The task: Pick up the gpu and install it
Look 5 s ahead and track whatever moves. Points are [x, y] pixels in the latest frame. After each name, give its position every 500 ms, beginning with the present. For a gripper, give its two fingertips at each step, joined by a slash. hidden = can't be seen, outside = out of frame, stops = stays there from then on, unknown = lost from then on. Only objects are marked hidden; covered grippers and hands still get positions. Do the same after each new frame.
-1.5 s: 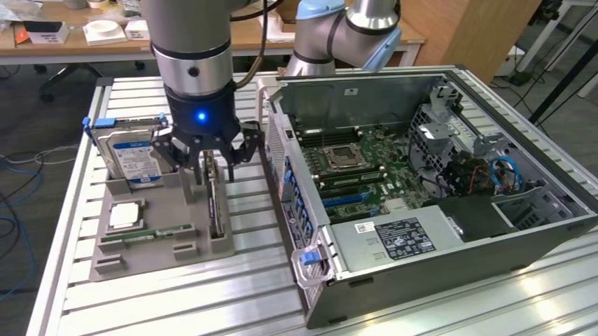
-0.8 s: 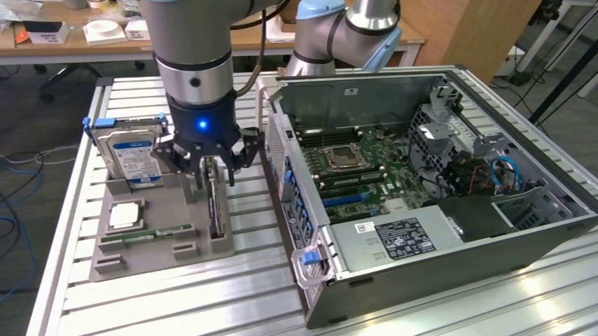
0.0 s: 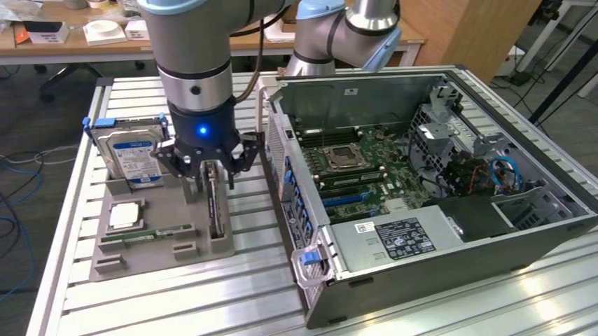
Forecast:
gripper: [230, 186]/[202, 189] [228, 189]/[200, 191] [227, 191]/[200, 194] [227, 193]/[199, 196] [226, 195]/[199, 198] stops

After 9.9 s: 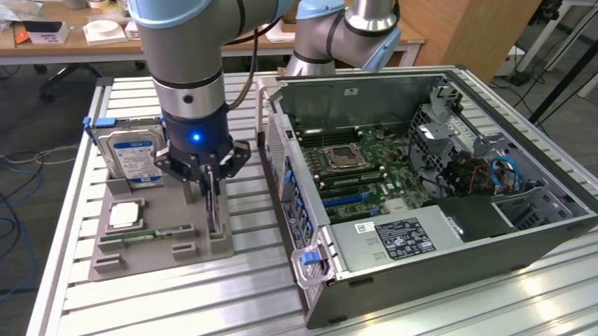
graphics card: [211, 196] [211, 193] [211, 191] [210, 188] [210, 186] [210, 184] [209, 180] [208, 175] [207, 170] [206, 161] [204, 153]
gripper: [216, 191]/[206, 192] [216, 188]/[205, 189] [215, 185]/[205, 186] [215, 183]/[204, 184] [215, 180]/[204, 181] [214, 178]/[203, 179] [214, 174]/[202, 175] [213, 168]/[202, 169] [212, 163]/[201, 164] [211, 154]/[199, 155] [210, 146]/[198, 146]

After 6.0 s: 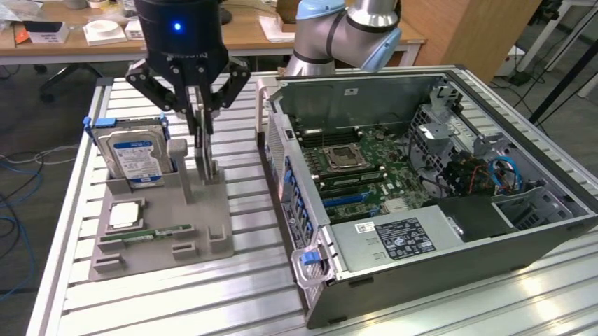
graphics card: [203, 138] [201, 131] [201, 127] [200, 126] [205, 125] [211, 125] [219, 123] [227, 123] [235, 122] [243, 121] [250, 120]
gripper: [208, 130]/[195, 131] [207, 122]/[194, 123] [206, 117]/[193, 118] [206, 117]/[193, 118] [211, 117]/[197, 117] [218, 116]/[204, 117] [225, 115]/[212, 116] [233, 115]/[220, 115] [240, 114]/[227, 115] [247, 114]/[234, 114] [254, 113]/[241, 114]

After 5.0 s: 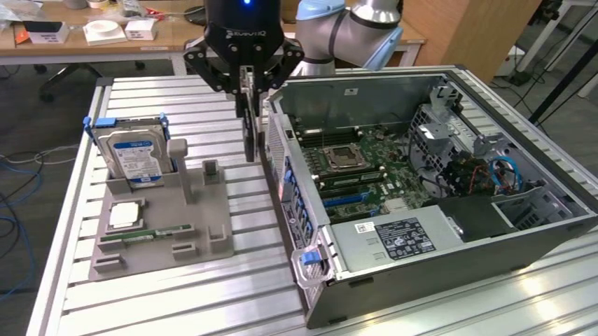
graphics card: [250, 120] [258, 120] [265, 119] [272, 118] [278, 118] [287, 116] [298, 115] [309, 115] [320, 114] [331, 112] [341, 111]
gripper: [254, 113]/[241, 114] [261, 112]/[248, 113] [268, 112]/[256, 112] [275, 111]/[263, 112] [281, 110]/[269, 110] [289, 108]/[277, 109] [301, 107]/[289, 108] [311, 106]/[300, 107] [322, 106]/[311, 106] [333, 105]/[321, 105] [342, 104]/[331, 104]

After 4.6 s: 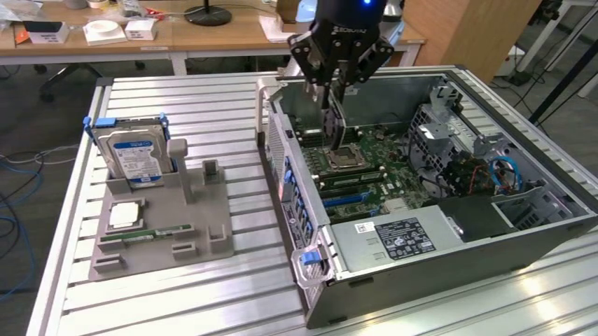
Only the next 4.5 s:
graphics card: [333, 112] [343, 111] [351, 111] [359, 110] [368, 110] [377, 109] [387, 108] stops
gripper: [335, 104]/[323, 105] [344, 104]/[333, 104] [353, 103]/[342, 103] [361, 102]/[350, 103] [370, 101]/[360, 102] [381, 101]/[371, 101] [390, 100]/[380, 100] stops

